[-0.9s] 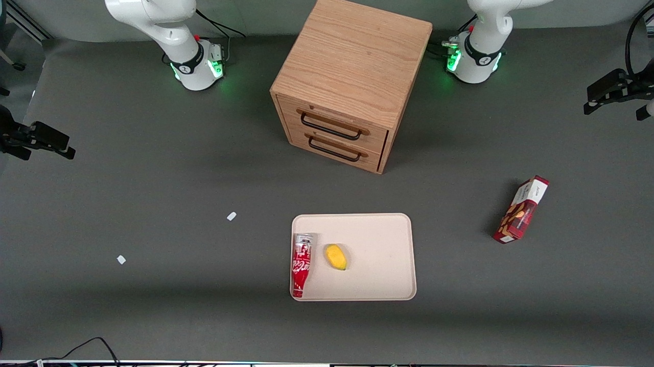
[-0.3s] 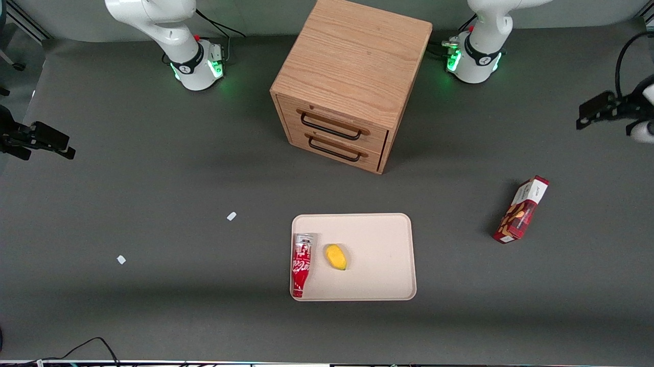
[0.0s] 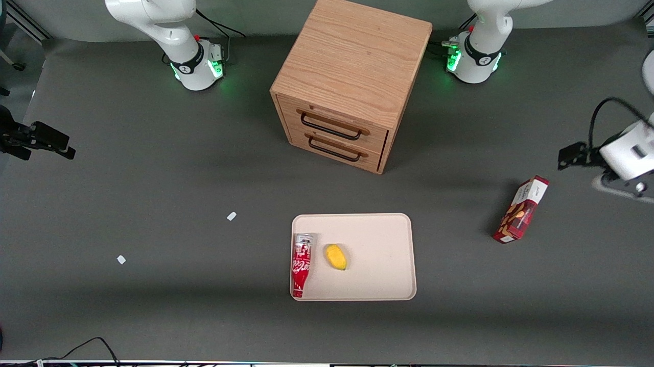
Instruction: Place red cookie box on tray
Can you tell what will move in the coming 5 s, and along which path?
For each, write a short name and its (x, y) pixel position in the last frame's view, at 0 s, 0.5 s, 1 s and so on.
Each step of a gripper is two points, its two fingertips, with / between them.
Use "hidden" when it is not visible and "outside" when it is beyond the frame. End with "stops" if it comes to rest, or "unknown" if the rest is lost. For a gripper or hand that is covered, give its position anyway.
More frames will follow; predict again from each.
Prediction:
red cookie box: (521, 209) (521, 209) (521, 209) (521, 209) (520, 210) (544, 211) (536, 213) (456, 244) (416, 251) (408, 249) (405, 249)
gripper: (561, 165)/(603, 175) (527, 197)/(559, 208) (511, 204)/(539, 218) (510, 206)/(527, 214) (517, 210)/(521, 212) (543, 212)/(547, 214) (540, 212)/(545, 214) (452, 246)/(456, 246) (413, 253)/(417, 253) (404, 251)/(408, 251) (398, 251)/(410, 251)

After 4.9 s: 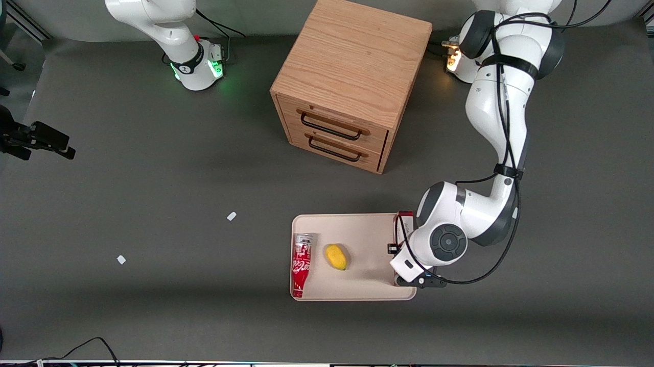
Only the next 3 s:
gripper: (399, 251)/(408, 251) (391, 251)/(420, 252) (391, 253)/(421, 254) (431, 248)/(465, 246) (528, 196)/(567, 193) (592, 146)/(636, 144) (602, 117)/(652, 114)

